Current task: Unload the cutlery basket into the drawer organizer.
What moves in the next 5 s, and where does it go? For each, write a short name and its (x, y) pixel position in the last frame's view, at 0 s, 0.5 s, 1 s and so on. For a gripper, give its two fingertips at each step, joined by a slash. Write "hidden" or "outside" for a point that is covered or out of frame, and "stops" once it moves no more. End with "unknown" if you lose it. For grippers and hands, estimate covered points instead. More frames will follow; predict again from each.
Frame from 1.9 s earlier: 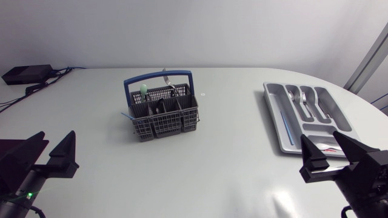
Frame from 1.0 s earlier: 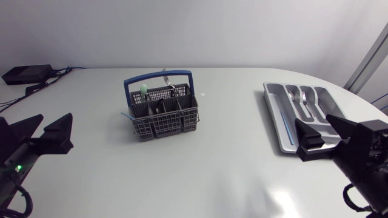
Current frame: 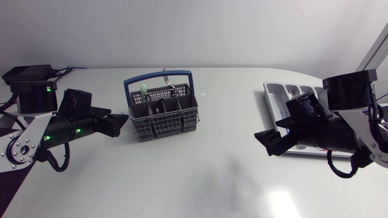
blue chopstick: (136, 122) (135, 120) (134, 112) (128, 95) (133, 85) (166, 108) (198, 131) (202, 137) (230, 131) (292, 102) (287, 113)
robot's left gripper: (112, 110)/(130, 117) (122, 113)/(131, 116) (131, 112)/(132, 112) (121, 89)/(122, 89) (144, 89)/(145, 89) (193, 129)/(193, 130) (201, 121)/(202, 122) (198, 122)/(200, 123) (161, 82)/(174, 85) (141, 91)/(157, 101) (137, 92)/(153, 102)
robot's right gripper: (253, 137)/(277, 125) (251, 139)/(274, 127) (249, 140)/(272, 127) (246, 142)/(268, 128) (242, 146)/(262, 127) (213, 158)/(230, 133) (200, 153)/(207, 141) (201, 150)/(201, 149) (227, 142)/(228, 142) (285, 111)/(286, 111) (285, 123)/(285, 123)

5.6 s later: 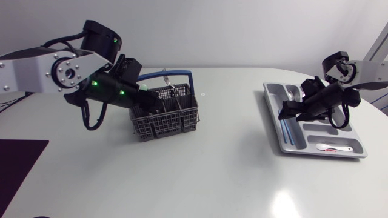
small metal spoon: (159, 117) (159, 117) (158, 117) (156, 115) (149, 101) (162, 100) (200, 136) (223, 171) (227, 173) (245, 159) (277, 147)
robot's left gripper: (149, 102)/(164, 106) (154, 110)/(167, 111) (156, 109)/(164, 110) (159, 109)/(160, 109) (153, 104)/(153, 104) (153, 75)/(153, 75) (199, 138)/(200, 139) (222, 177)/(222, 178) (227, 178)/(227, 178) (211, 135)/(224, 145) (161, 93)/(178, 103)
robot's right gripper: (277, 120)/(296, 122) (269, 117)/(290, 118) (266, 125)/(287, 126) (266, 127)/(287, 128) (265, 128)/(287, 129) (257, 120)/(278, 113) (239, 158)/(252, 128) (229, 184)/(232, 155) (223, 175)/(223, 171) (229, 171)/(229, 170) (277, 145)/(277, 145)

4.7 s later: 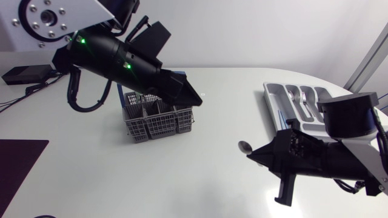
small metal spoon: (252, 154) (293, 143) (335, 132) (333, 143) (330, 147) (330, 147) (330, 147) (330, 147) hidden hidden hidden
small metal spoon: (156, 114) hidden hidden hidden hidden hidden hidden hidden hidden hidden (187, 120)
robot's left gripper: (188, 98)/(204, 105) (154, 91)/(171, 101) (152, 94)/(168, 105) (149, 95)/(165, 106) (144, 95)/(161, 107) (144, 99)/(158, 110) (148, 99)/(160, 107) (152, 98)/(158, 102) (152, 99)/(153, 100) (144, 74)/(145, 75) (166, 78)/(167, 79)
robot's right gripper: (247, 158)/(247, 158) (295, 136)/(295, 136) (329, 135)/(329, 135) (332, 144)/(333, 141) (342, 141)/(355, 125) (315, 138)/(332, 122) (288, 136)/(306, 121) (285, 142)/(303, 127) (283, 150)/(302, 134) (278, 151)/(297, 132) (253, 149)/(271, 125)

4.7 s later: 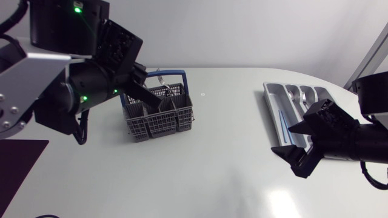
small metal spoon: hidden (187, 120) (195, 127) (199, 130) (220, 132) (254, 135) (286, 137) (313, 138) (341, 139) (332, 147) (332, 147)
robot's left gripper: (142, 68)/(144, 69) (177, 92)/(179, 93) (189, 104)/(191, 104) (191, 105)/(192, 105) (191, 106)/(192, 106) (173, 85)/(190, 86) (139, 81)/(157, 83) (120, 91)/(138, 96) (106, 94)/(126, 98) (93, 92)/(114, 96) (104, 96)/(121, 97)
robot's right gripper: (271, 152)/(289, 132) (235, 151)/(252, 125) (198, 137)/(212, 120) (190, 128)/(196, 121) (193, 129)/(193, 129) (207, 145)/(207, 145) (286, 139)/(286, 139) (330, 145)/(330, 144) (334, 141)/(334, 141) (332, 151)/(333, 141) (268, 129)/(273, 111)

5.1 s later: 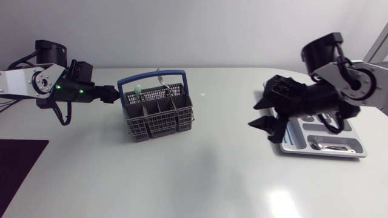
metal fork: (167, 88) (167, 88) (167, 92) (161, 107) (155, 123) (155, 123) (155, 123) (158, 125) (161, 128) (162, 129) hidden
gray cutlery basket with blue handle: (157, 108) (157, 108) (163, 114) (172, 124) (181, 134) (181, 134) (181, 134) (179, 130) (177, 126) stops
mint green spoon: (139, 97) (139, 97) (140, 105) (152, 131) (163, 156) (163, 156) (163, 156) (176, 146) (190, 136) (195, 132) (195, 132)
robot's left gripper: (105, 94)/(122, 95) (114, 92)/(126, 91) (129, 99)/(137, 98) (134, 136)/(142, 138) (139, 143)/(146, 148) (129, 103)/(139, 104) (144, 106)/(150, 106) (143, 120)/(148, 122) (131, 125)/(138, 128) (132, 107)/(144, 116) (159, 119)/(172, 130)
robot's right gripper: (249, 127)/(255, 110) (197, 128)/(204, 114) (196, 127)/(203, 114) (200, 123)/(209, 111) (206, 116)/(215, 105) (229, 147)/(236, 129) (205, 186)/(209, 165) (214, 153)/(221, 138) (213, 129)/(221, 117) (236, 132)/(247, 118) (237, 136)/(248, 120)

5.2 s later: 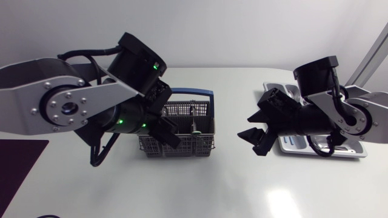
metal fork: hidden hidden hidden (145, 87) (167, 105) (193, 127) (215, 146) (221, 143) (255, 121) (305, 95) (314, 87)
robot's left gripper: (160, 119)/(173, 129) (161, 122)/(166, 125) (156, 111)/(157, 111) (139, 77)/(139, 77) (154, 81)/(154, 81) (199, 122)/(199, 122) (205, 122)/(205, 122) (204, 123)/(207, 125) (172, 79)/(184, 82) (165, 104)/(177, 120) (169, 108)/(180, 131)
robot's right gripper: (237, 137)/(248, 122) (235, 140)/(246, 124) (233, 143)/(244, 127) (231, 145)/(242, 127) (227, 142)/(236, 121) (212, 151)/(219, 128) (207, 151)/(209, 143) (207, 151)/(207, 151) (254, 126)/(254, 126) (306, 99)/(306, 99) (314, 92)/(314, 92)

